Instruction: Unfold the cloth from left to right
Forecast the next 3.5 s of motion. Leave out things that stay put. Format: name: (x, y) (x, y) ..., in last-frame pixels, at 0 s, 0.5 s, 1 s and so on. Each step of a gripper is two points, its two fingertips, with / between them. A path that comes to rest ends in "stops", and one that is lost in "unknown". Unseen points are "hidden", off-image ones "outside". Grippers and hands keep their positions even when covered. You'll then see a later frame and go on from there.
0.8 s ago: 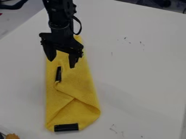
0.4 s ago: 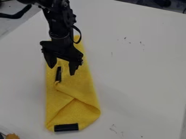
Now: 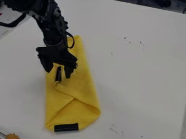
yellow cloth with black tabs: (70, 87) (70, 87) (71, 86) (73, 83) (76, 80) (78, 80) (81, 80) (81, 79)
black robot gripper: (48, 72)/(68, 78) (52, 74)/(64, 78) (61, 73)/(68, 76) (81, 67)/(86, 69) (101, 61)/(105, 62) (105, 62)/(113, 64) (108, 63)/(121, 67) (124, 61)/(142, 68)

